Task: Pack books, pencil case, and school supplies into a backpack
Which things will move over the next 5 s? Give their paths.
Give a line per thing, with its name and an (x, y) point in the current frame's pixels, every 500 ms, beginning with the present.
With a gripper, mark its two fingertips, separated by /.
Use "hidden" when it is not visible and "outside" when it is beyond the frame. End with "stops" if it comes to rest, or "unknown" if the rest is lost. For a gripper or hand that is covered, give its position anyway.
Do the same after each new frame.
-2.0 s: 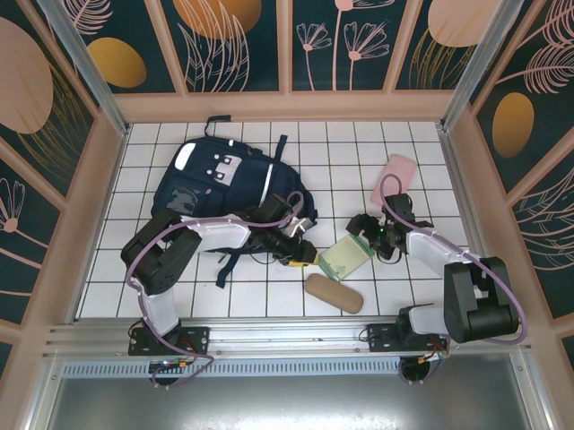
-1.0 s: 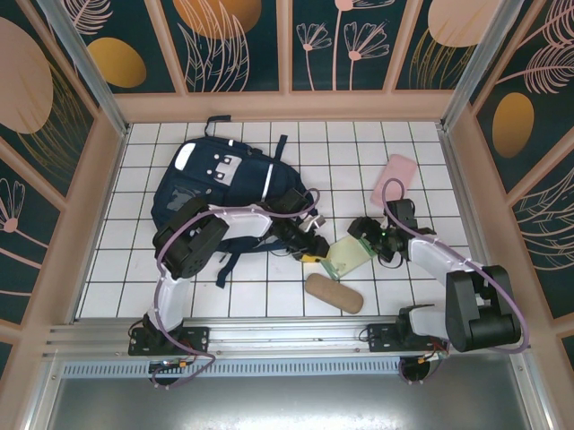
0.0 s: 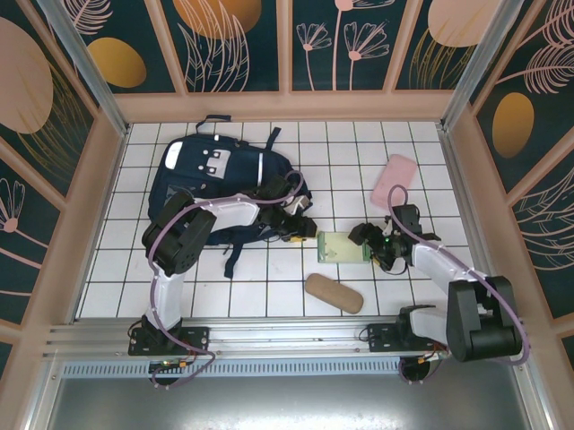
small green book: (343, 247) (338, 246) (333, 238) (330, 233) (328, 228) (330, 237) (331, 239) (333, 239) (333, 243) (331, 245) (328, 243)
left gripper: (314, 239)/(317, 235) (318, 242)/(320, 238) (317, 241)/(320, 237) (316, 241)/(319, 236) (316, 240)/(318, 236) (319, 246)/(322, 241) (322, 244)/(325, 239) (326, 240)/(329, 235) (338, 236)/(341, 231) (332, 237)/(335, 232) (313, 231)/(317, 226)
right gripper: (352, 240)/(373, 263) (347, 239)/(366, 260) (347, 231)/(362, 252) (343, 221)/(356, 243) (338, 212)/(349, 234) (327, 220)/(339, 241) (327, 224)/(341, 244) (330, 225)/(348, 245) (334, 223)/(357, 246) (339, 229)/(356, 250) (343, 238)/(355, 252)

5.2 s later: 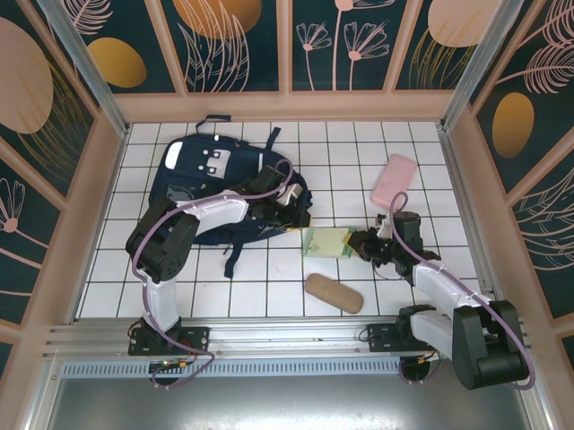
small green book: (327, 243) (327, 243) (324, 245) (336, 236) (333, 236) (331, 236) (338, 212) hidden hidden hidden hidden
left gripper: (306, 228)/(309, 224) (312, 243)/(315, 238) (312, 240)/(315, 236) (312, 205)/(317, 194) (267, 185)/(270, 174) (267, 193)/(272, 185) (254, 168)/(257, 162) (248, 163)/(250, 158) (241, 158)/(243, 153) (237, 155)/(239, 150) (237, 153)/(238, 149)
right gripper: (344, 241)/(354, 254) (344, 241)/(353, 254) (335, 245)/(345, 259) (343, 238)/(346, 243) (340, 238)/(343, 243) (338, 238)/(342, 243) (341, 215)/(344, 219) (302, 201)/(305, 205) (264, 186)/(266, 191) (243, 176)/(245, 183) (249, 172)/(250, 185)

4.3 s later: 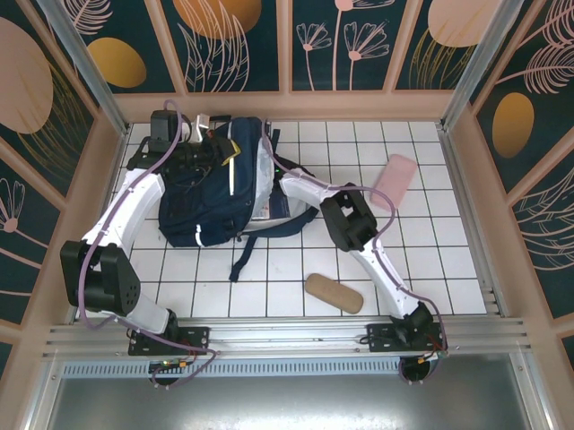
navy blue backpack: (233, 185) (235, 185) (236, 186) (237, 186) (234, 195) (231, 203) (229, 206) (229, 208) (228, 210) (228, 211) (228, 205)
pink pencil case: (394, 183) (394, 183) (394, 183) (394, 183) (394, 183) (394, 183) (394, 183) (393, 183) (393, 183) (387, 180) (338, 184)
left gripper: (238, 155)/(239, 150) (237, 154)/(239, 150) (236, 153)/(238, 149) (236, 154)/(237, 150) (234, 167)/(236, 163) (236, 182)/(238, 178) (239, 189)/(241, 185) (240, 193)/(241, 189) (240, 196)/(242, 193) (240, 195)/(242, 191) (239, 178)/(240, 175)
right gripper: (240, 177)/(243, 183) (246, 173)/(248, 184) (252, 169)/(253, 186) (265, 164)/(267, 186) (299, 170)/(310, 187) (349, 172)/(378, 190) (371, 171)/(407, 192) (372, 173)/(406, 192) (374, 175)/(405, 191) (366, 172)/(399, 189) (319, 180)/(348, 190)

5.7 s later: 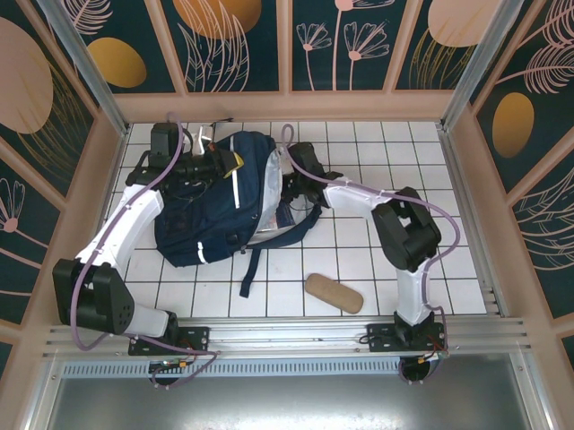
pink pencil case: (267, 186) hidden hidden (246, 198) (246, 198) (249, 199) (249, 199) (248, 199) hidden hidden hidden
left gripper: (241, 166)/(243, 162) (234, 155)/(236, 151) (230, 152)/(231, 149) (229, 152)/(231, 149) (226, 151)/(228, 148) (226, 151)/(228, 147) (226, 151)/(228, 148) (227, 152)/(229, 149) (226, 155)/(228, 151) (225, 166)/(227, 162) (233, 181)/(235, 177)
right gripper: (255, 185)/(278, 191) (235, 181)/(257, 188) (244, 177)/(259, 195) (257, 178)/(267, 202) (257, 179)/(266, 200) (262, 185)/(271, 203) (260, 185)/(271, 203) (253, 183)/(264, 201) (257, 190)/(264, 210) (277, 193)/(283, 206) (299, 277)/(330, 266)

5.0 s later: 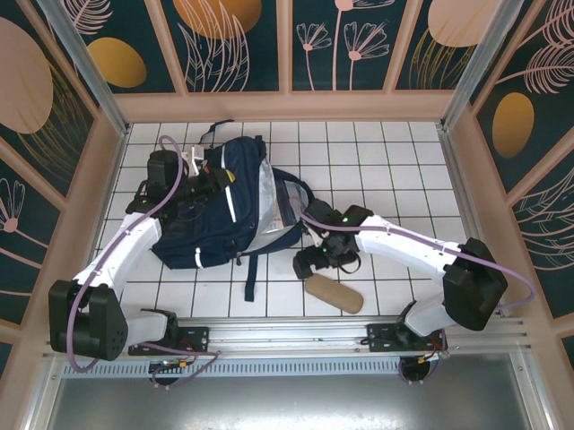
navy blue backpack: (230, 206) (231, 209) (231, 209) (231, 209) (231, 209) (229, 208) (227, 207) (224, 205) (221, 201) (219, 199) (216, 198)
brown glasses case: (334, 294) (334, 294) (337, 295) (338, 276) (337, 270) (329, 249) (319, 223) hidden hidden hidden hidden
left gripper: (233, 181)/(235, 177) (236, 188)/(238, 185) (236, 189)/(238, 185) (237, 189)/(238, 185) (237, 190)/(239, 186) (237, 186)/(239, 182) (238, 180)/(240, 177) (236, 174)/(238, 170) (232, 166)/(234, 163) (228, 163)/(230, 160) (224, 161)/(226, 158)
right gripper: (299, 277)/(330, 266) (306, 301)/(336, 280) (318, 299)/(346, 285) (322, 277)/(353, 272) (321, 272)/(353, 269) (315, 251)/(342, 251) (308, 224)/(330, 229) (280, 205)/(299, 212) (238, 192)/(256, 199) (233, 188)/(250, 198) (238, 187)/(253, 201)

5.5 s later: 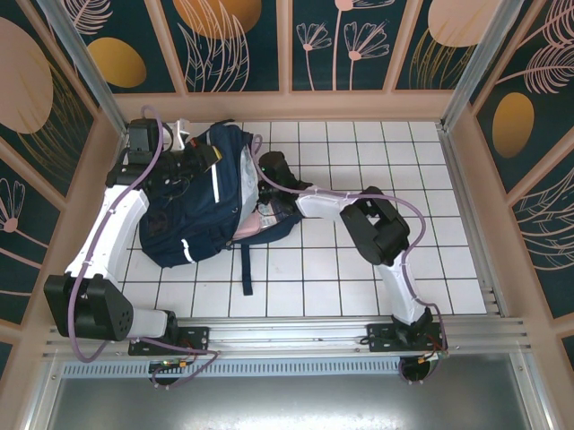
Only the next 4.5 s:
navy blue backpack: (213, 196) (214, 197) (215, 198) (218, 201) (227, 208) (243, 205) (270, 190) (271, 185) (270, 185) (265, 182)
left gripper: (220, 159)/(222, 156) (220, 162)/(222, 158) (220, 164)/(222, 160) (224, 169)/(226, 165) (246, 183)/(248, 180) (280, 194)/(283, 190) (309, 183)/(312, 179) (303, 182)/(306, 179) (298, 179)/(301, 175) (289, 173)/(291, 169)
right gripper: (243, 185)/(257, 204) (259, 180)/(271, 195) (275, 175)/(285, 186) (286, 173)/(294, 180) (286, 183)/(290, 188) (313, 195)/(316, 199) (326, 215)/(331, 221) (312, 205)/(324, 216) (307, 205)/(315, 213) (292, 217)/(296, 221)

